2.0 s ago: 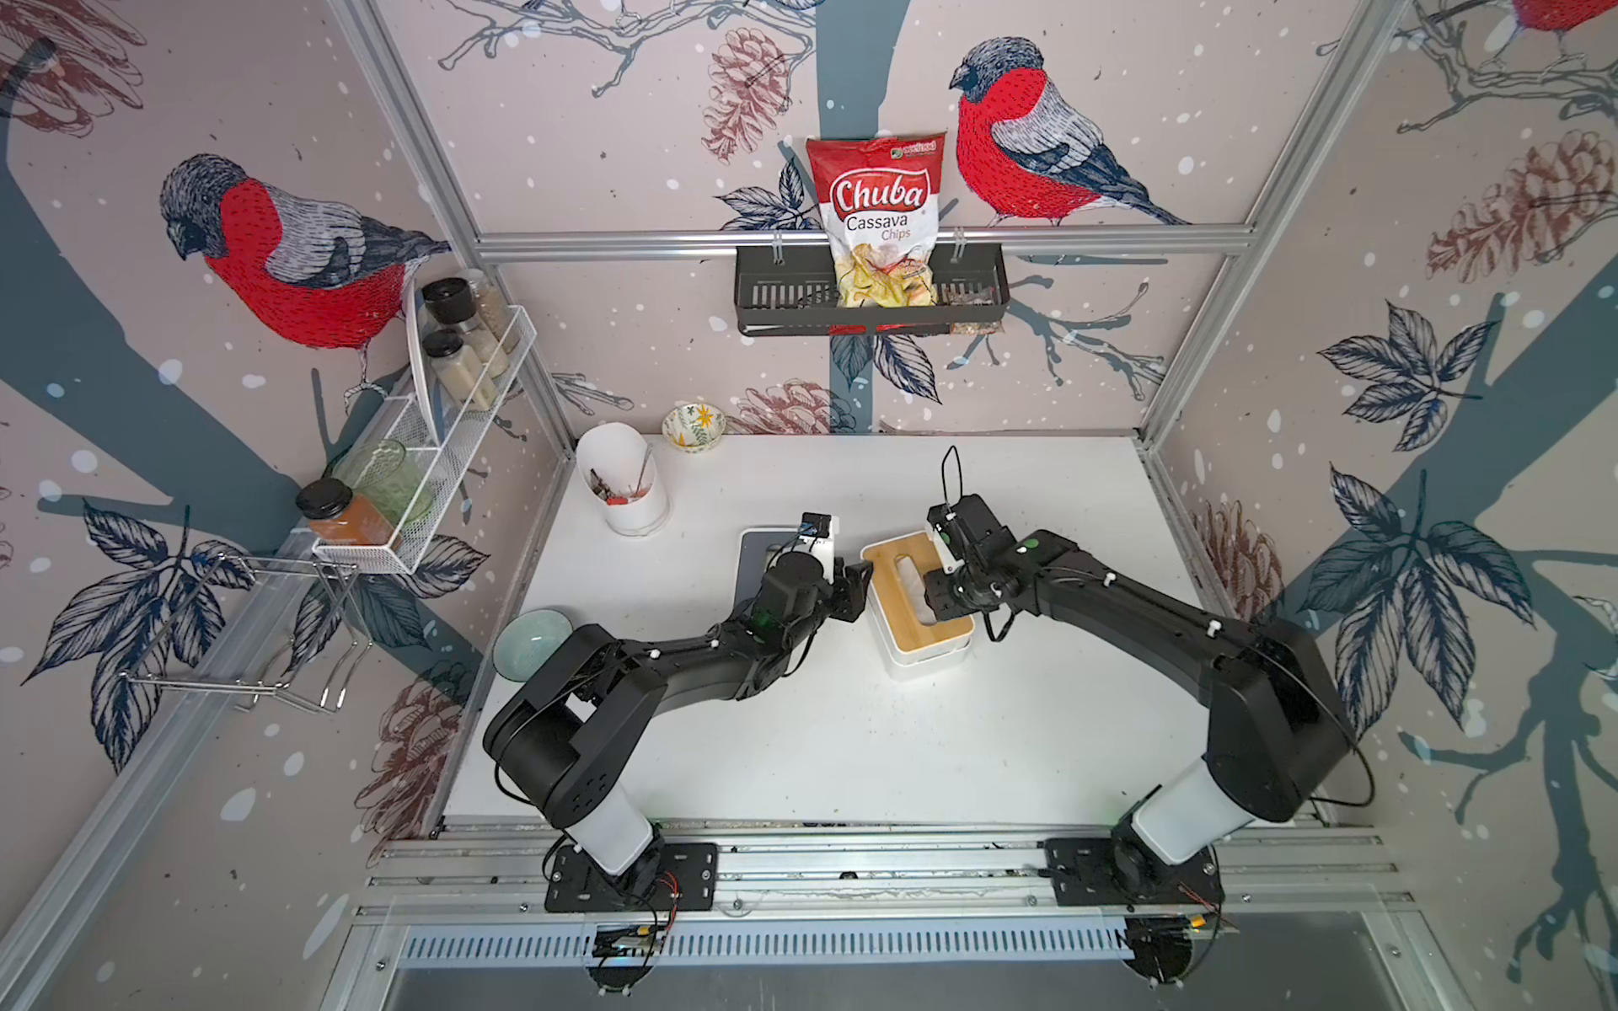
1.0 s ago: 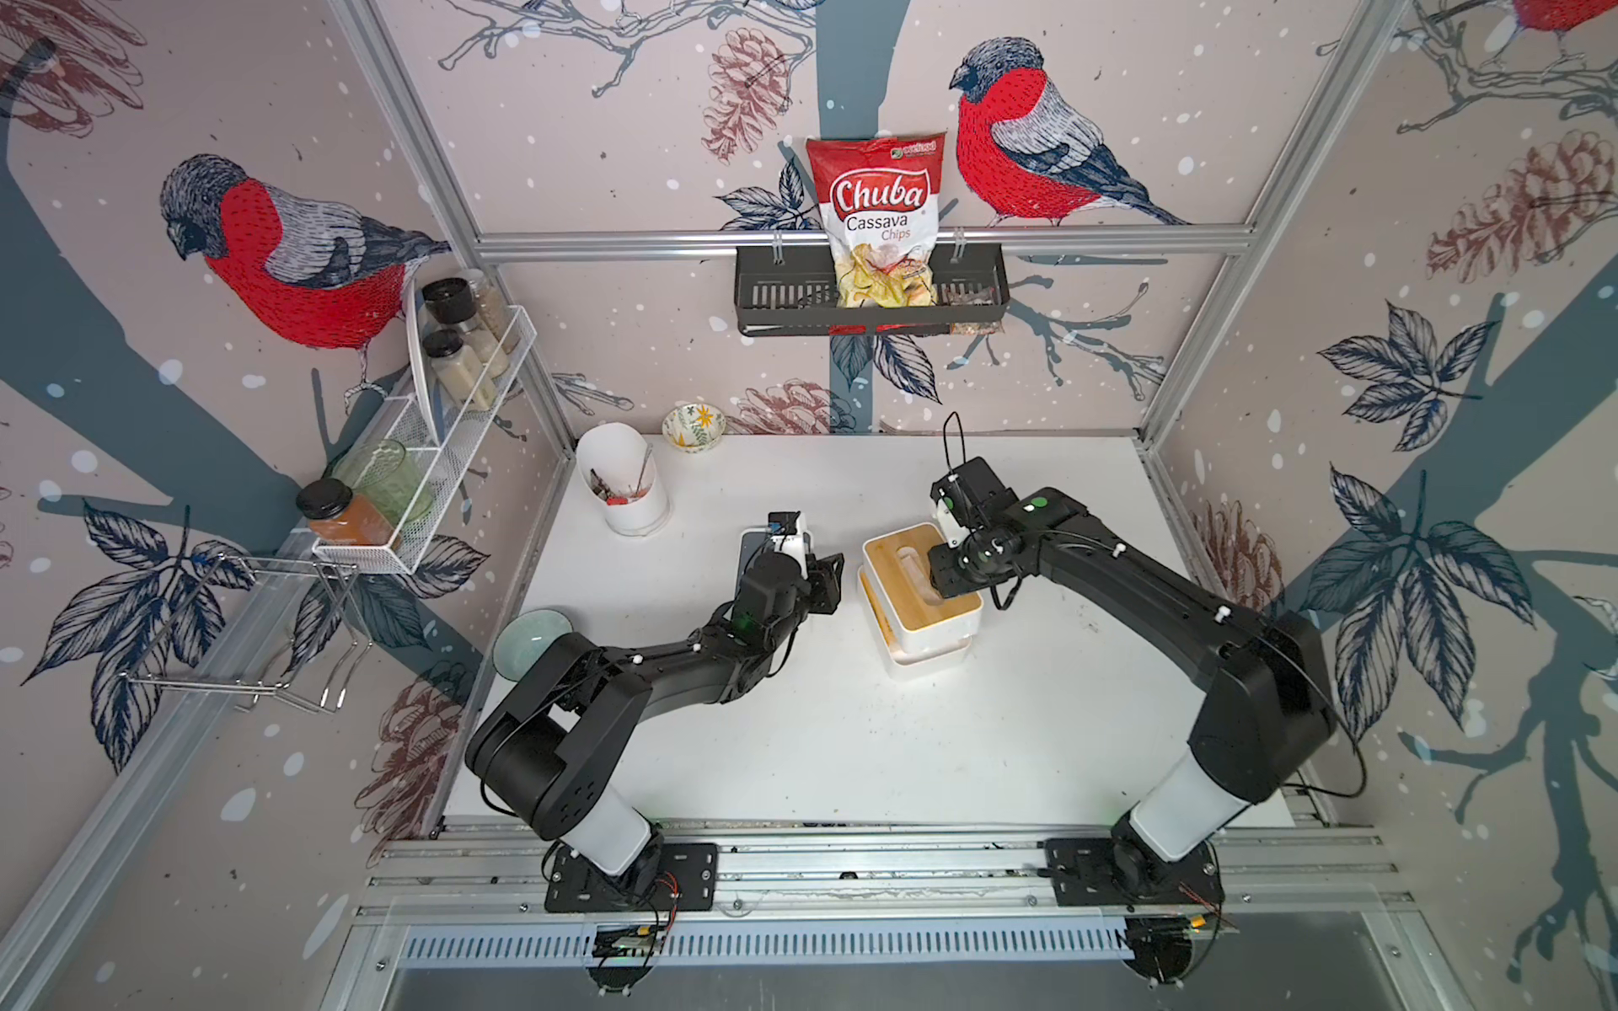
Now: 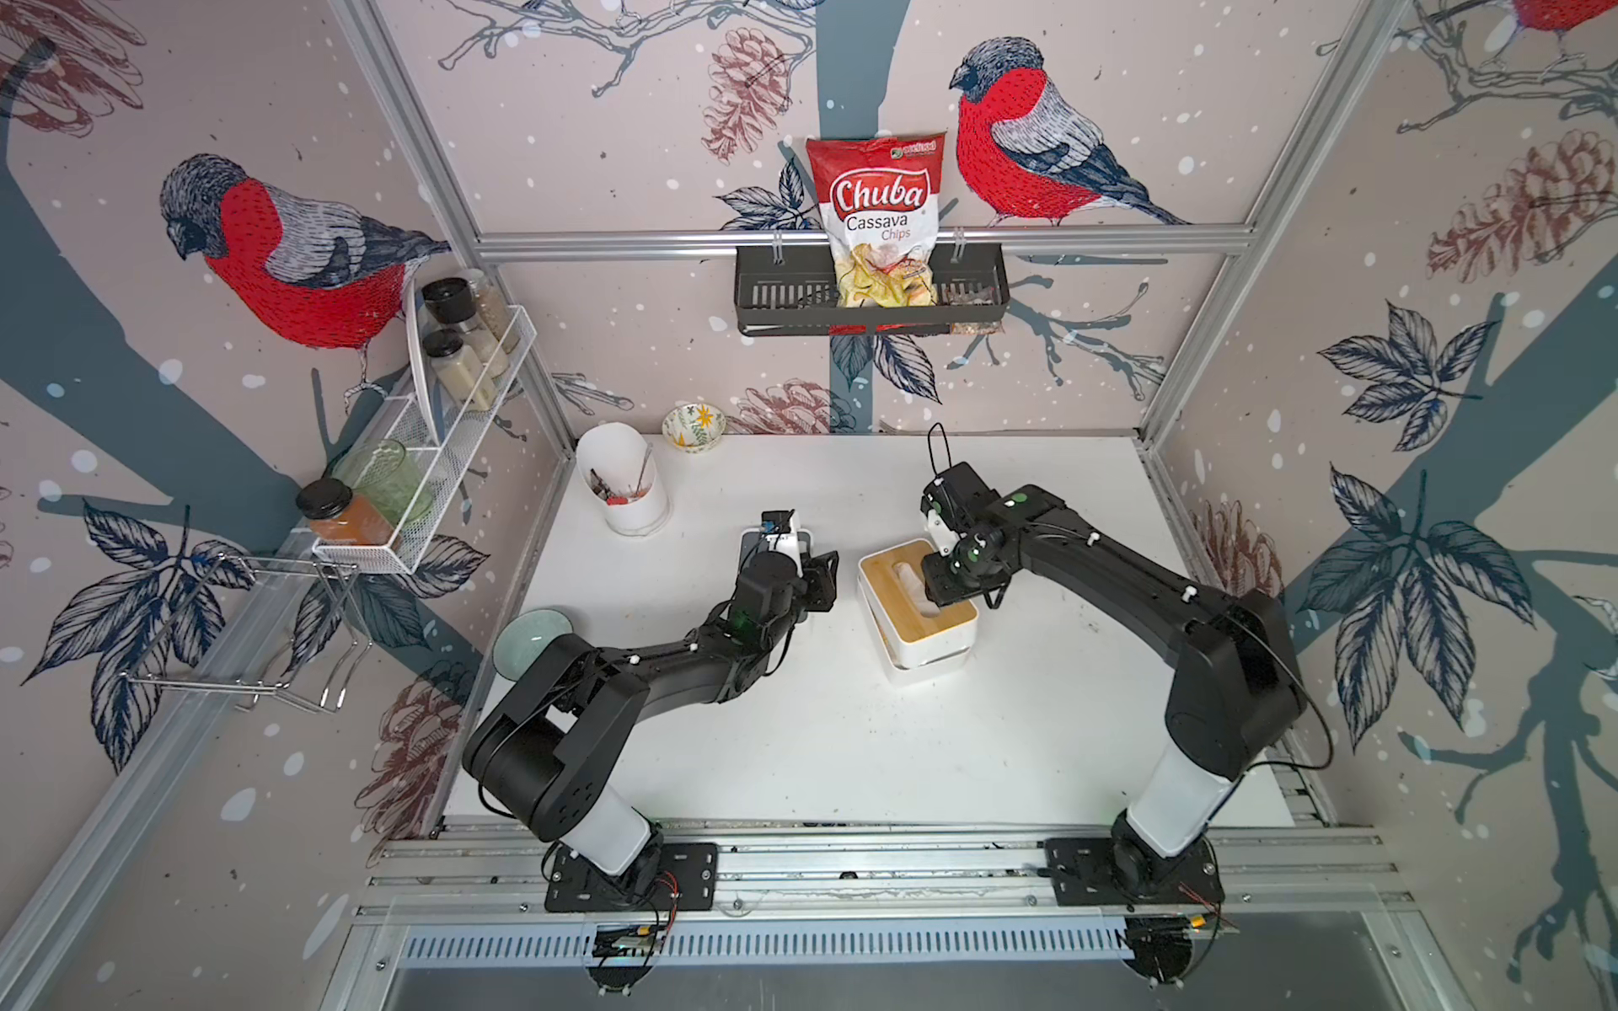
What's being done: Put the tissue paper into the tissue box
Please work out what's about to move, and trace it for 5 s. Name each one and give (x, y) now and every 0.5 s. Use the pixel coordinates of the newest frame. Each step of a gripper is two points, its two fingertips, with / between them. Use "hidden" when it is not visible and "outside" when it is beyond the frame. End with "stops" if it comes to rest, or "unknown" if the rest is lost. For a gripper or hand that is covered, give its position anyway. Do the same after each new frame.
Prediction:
white tissue box cover with wooden top: (918, 602) (943, 546) (913, 529) (900, 543) (900, 556) (905, 559) (907, 512) (941, 548) (947, 581) (933, 602) (925, 609)
robot's left gripper: (810, 555)/(836, 555) (812, 578)/(835, 578) (867, 679)/(887, 682) (900, 702)/(919, 707) (900, 685)/(920, 690) (894, 682)/(914, 686) (914, 682)/(934, 691) (851, 598)/(875, 602) (782, 584)/(806, 585) stops
robot's right gripper: (930, 595)/(957, 587) (958, 550)/(986, 546) (928, 534)/(952, 533) (916, 550)/(938, 550) (915, 563)/(937, 564) (923, 566)/(945, 566) (923, 515)/(945, 514) (972, 542)/(999, 541) (958, 614)/(985, 608) (950, 609)/(979, 604) (945, 602)/(974, 596)

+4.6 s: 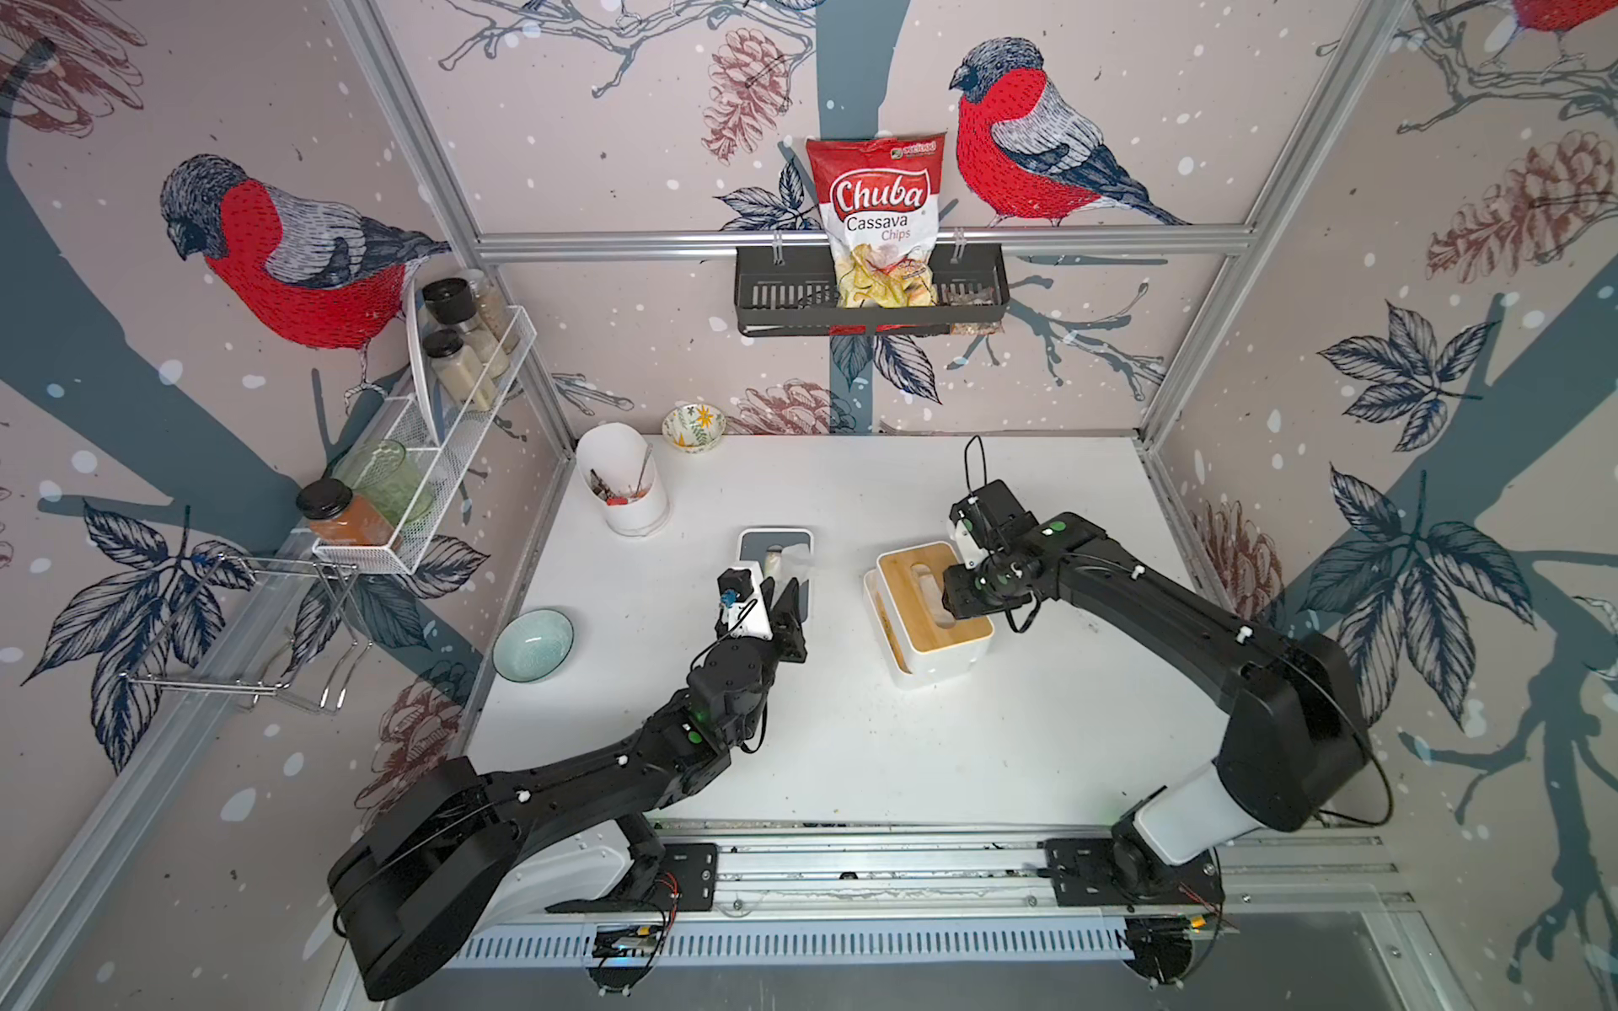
robot's right gripper: (946, 603)/(974, 598) (943, 604)/(971, 597) (929, 612)/(957, 604) (917, 591)/(945, 582) (914, 599)/(941, 589) (915, 600)/(943, 592) (911, 599)/(938, 592) (906, 589)/(960, 579) (894, 539)/(957, 531) (929, 587)/(976, 578) (913, 585)/(960, 576)

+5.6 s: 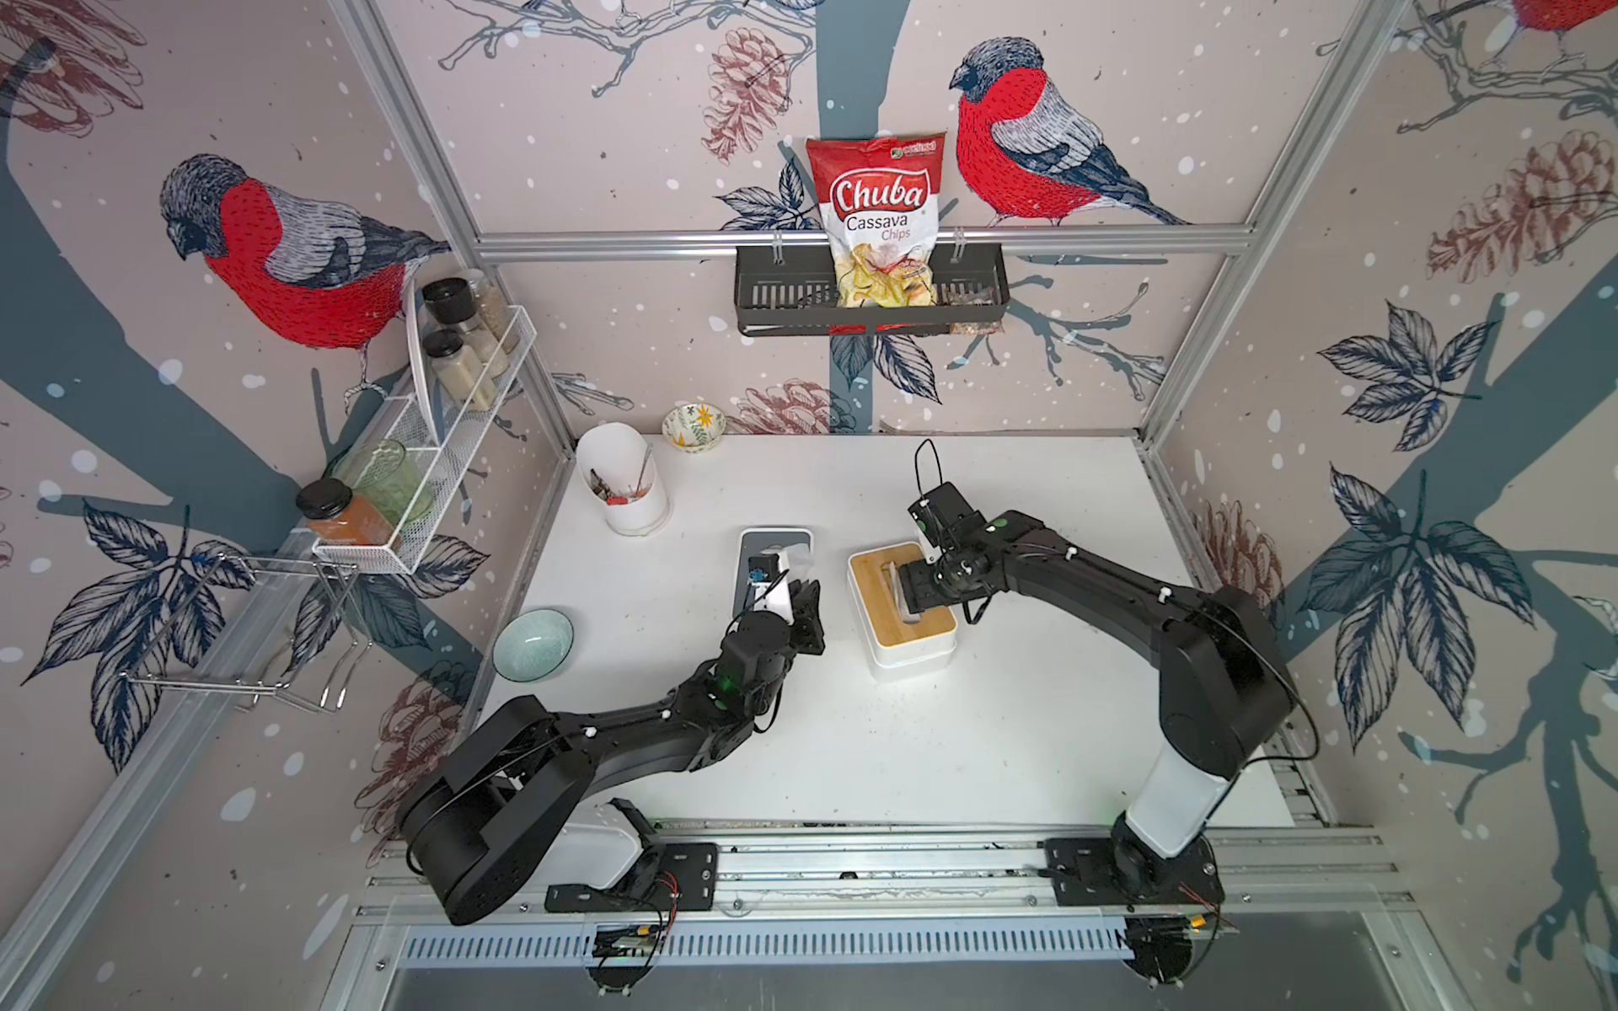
robot's right gripper: (906, 597)/(950, 587) (911, 592)/(943, 584) (914, 585)/(942, 579) (915, 583)/(943, 577) (910, 573)/(938, 568) (911, 566)/(955, 557) (912, 552)/(961, 541) (911, 561)/(959, 546) (907, 568)/(953, 553) (906, 570)/(946, 556) (913, 584)/(944, 573)

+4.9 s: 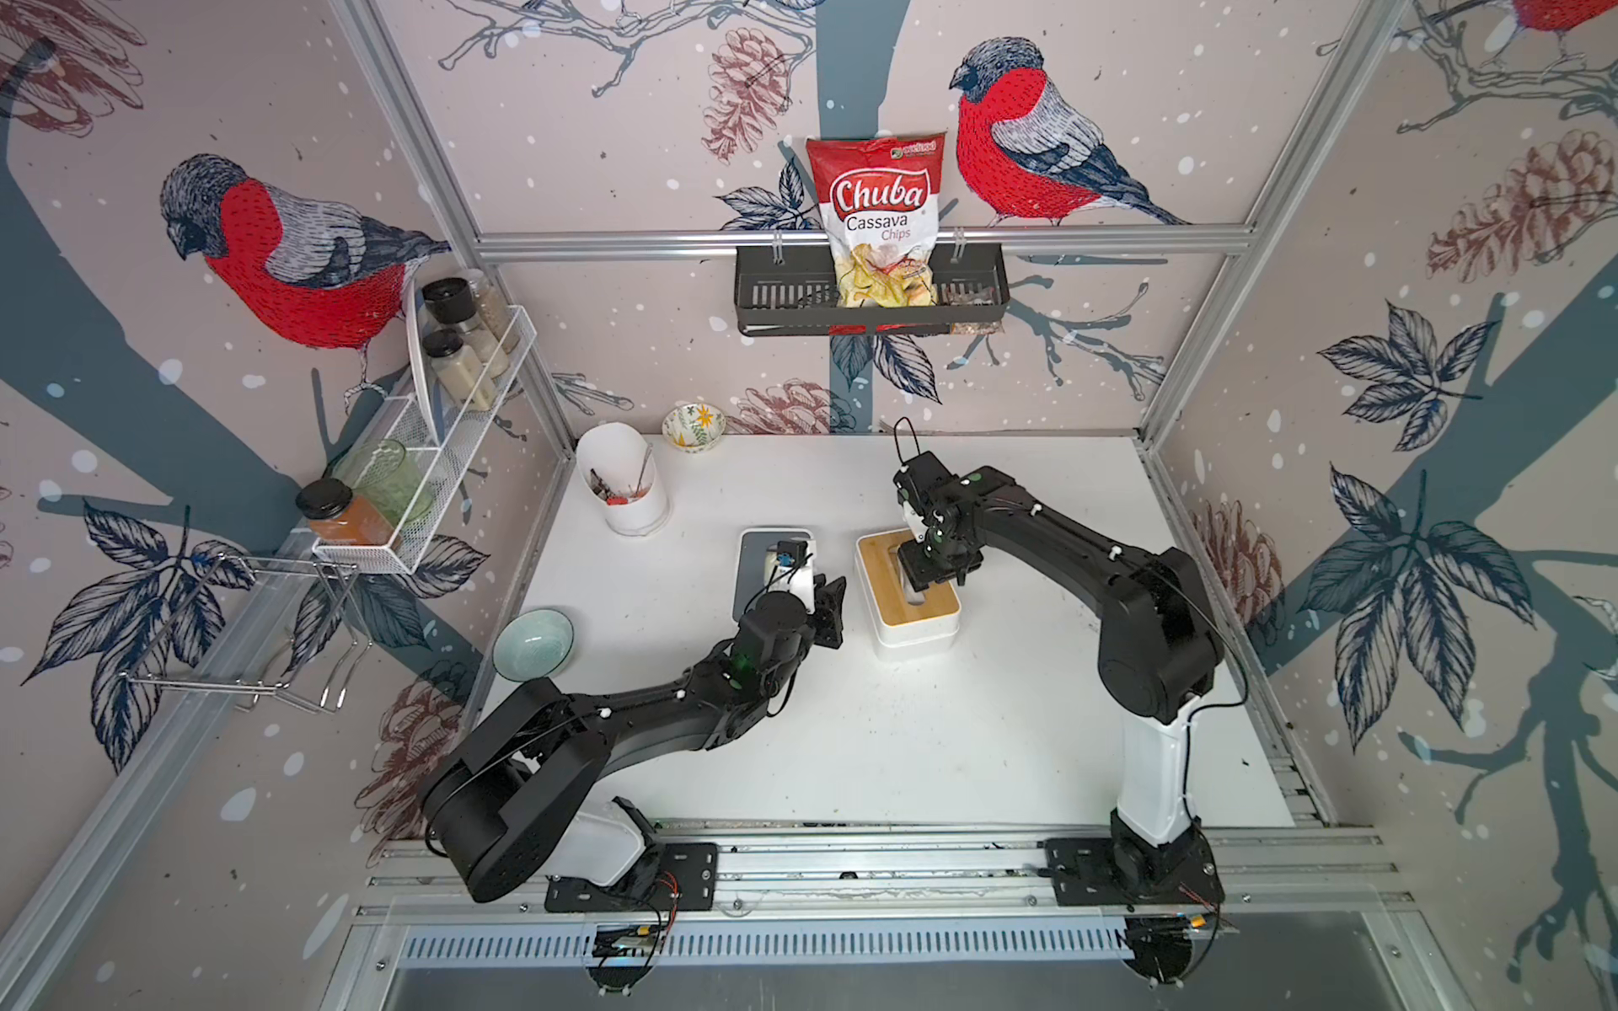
white tissue box cover with wooden top: (908, 586) (915, 594) (915, 596) (916, 598) (919, 602) (916, 601) (919, 608) (917, 608) (914, 607) (915, 611) (909, 622)
white tissue box base holding tissue pack: (908, 602) (915, 609) (915, 611) (916, 613) (919, 618) (919, 619) (919, 624) (917, 625) stops
robot's right gripper: (912, 583)/(944, 571) (923, 585)/(951, 575) (924, 596)/(952, 587) (925, 596)/(953, 588) (931, 595)/(960, 586) (924, 603)/(951, 593) (929, 601)/(957, 588) (923, 602)/(951, 589) (922, 602)/(949, 589) (924, 609)/(951, 597) (916, 618)/(956, 601)

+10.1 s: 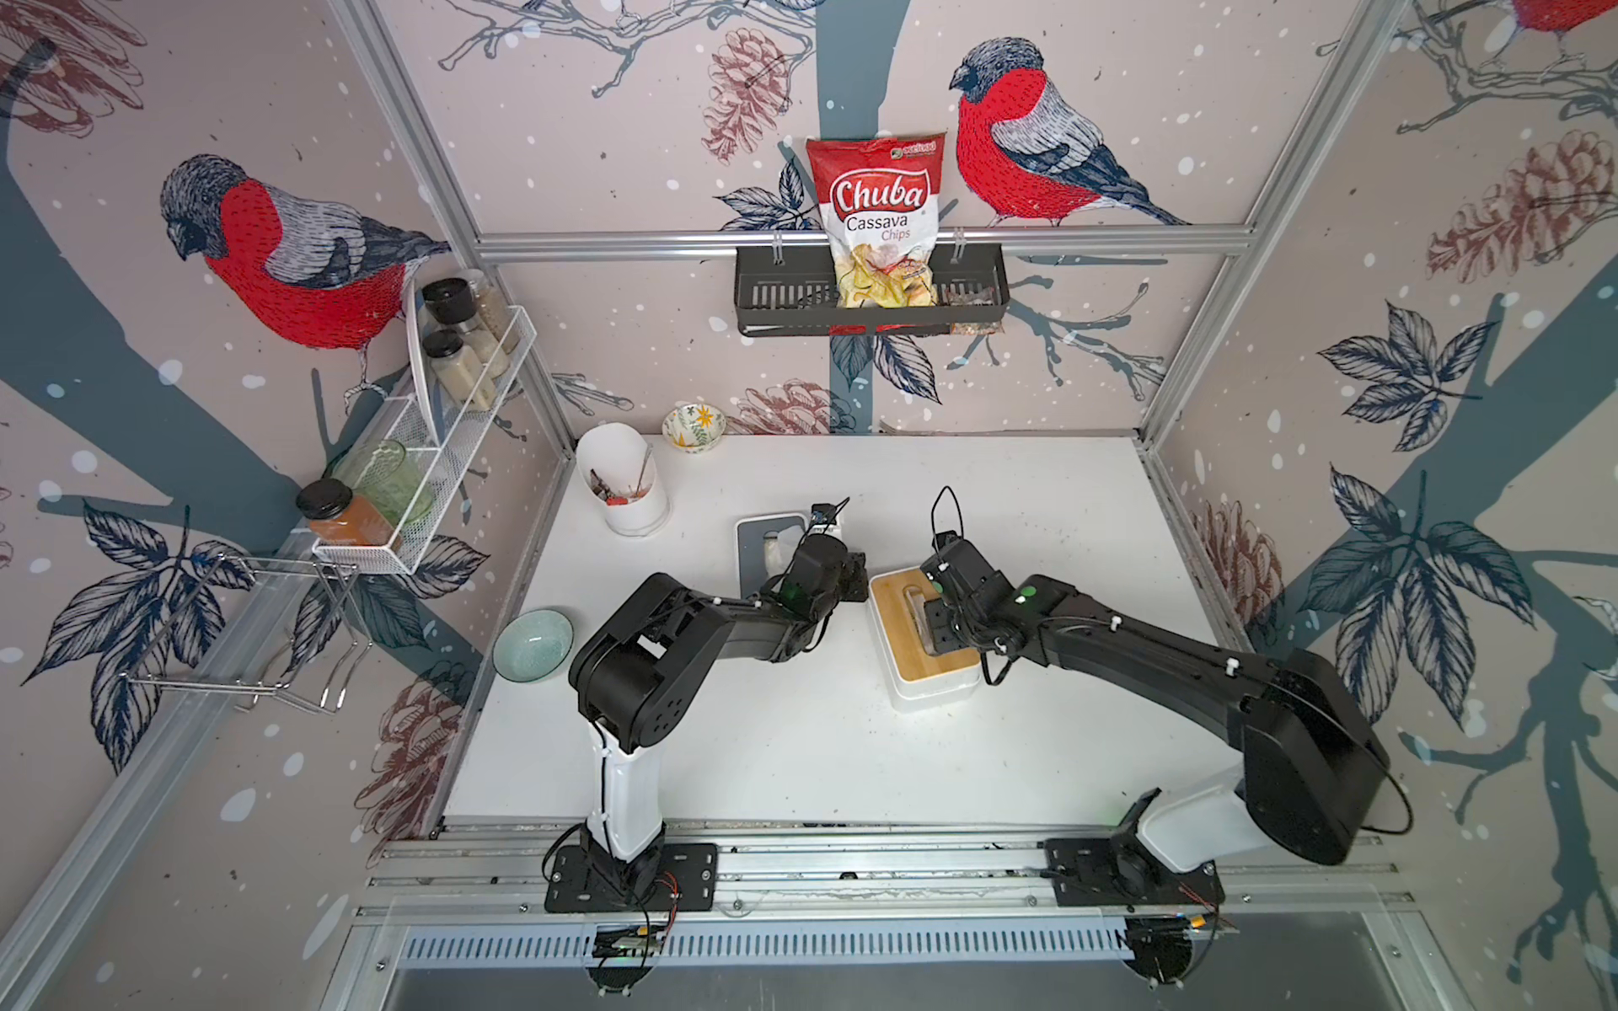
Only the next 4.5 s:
robot's right gripper: (932, 620)/(961, 613) (935, 617)/(964, 611) (942, 612)/(972, 607) (943, 610)/(973, 606) (935, 603)/(964, 600) (945, 590)/(974, 586) (935, 607)/(963, 602) (926, 598)/(953, 591) stops

